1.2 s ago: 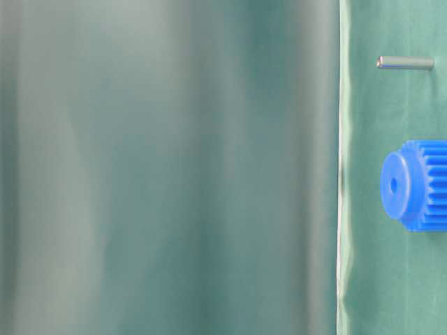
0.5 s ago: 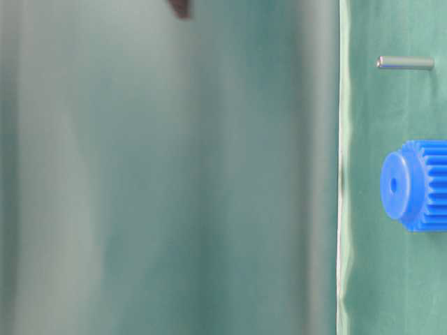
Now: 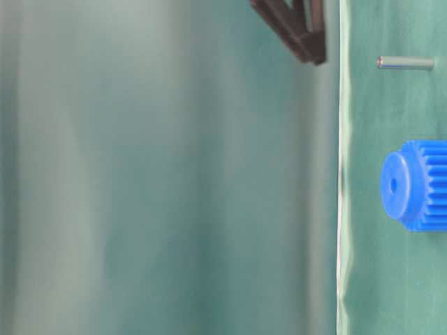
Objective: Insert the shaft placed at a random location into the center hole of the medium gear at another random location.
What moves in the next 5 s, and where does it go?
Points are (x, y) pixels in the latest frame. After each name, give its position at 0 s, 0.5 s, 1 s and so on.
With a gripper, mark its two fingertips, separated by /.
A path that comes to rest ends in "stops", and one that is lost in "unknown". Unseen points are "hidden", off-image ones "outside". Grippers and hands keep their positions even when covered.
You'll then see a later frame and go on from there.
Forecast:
metal shaft: (406, 63) (405, 63) (405, 62) (404, 62) (363, 66) (332, 72) (333, 125) (336, 179) (336, 189) (370, 186) (396, 185)
black robot gripper: (319, 62)/(306, 59) (340, 65)/(331, 61) (362, 67)/(356, 63) (383, 70)/(381, 65) (340, 73)/(339, 68) (310, 80)/(309, 75) (312, 134)/(311, 129) (314, 190)/(313, 184) (313, 200)/(313, 194) (349, 197)/(347, 191) (375, 196)/(373, 190)

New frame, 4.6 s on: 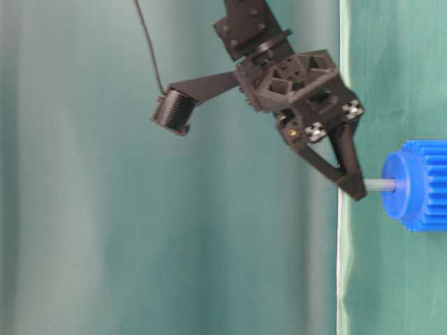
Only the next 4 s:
metal shaft: (380, 185) (401, 185) (409, 185) stops
black robot gripper: (359, 196)/(357, 191) (379, 196)/(377, 190) (370, 199)/(365, 191) (342, 205)/(332, 192) (312, 186)/(302, 172) (280, 134)/(276, 123) (248, 82)/(250, 74) (225, 42)/(229, 35) (219, 29)/(221, 20)

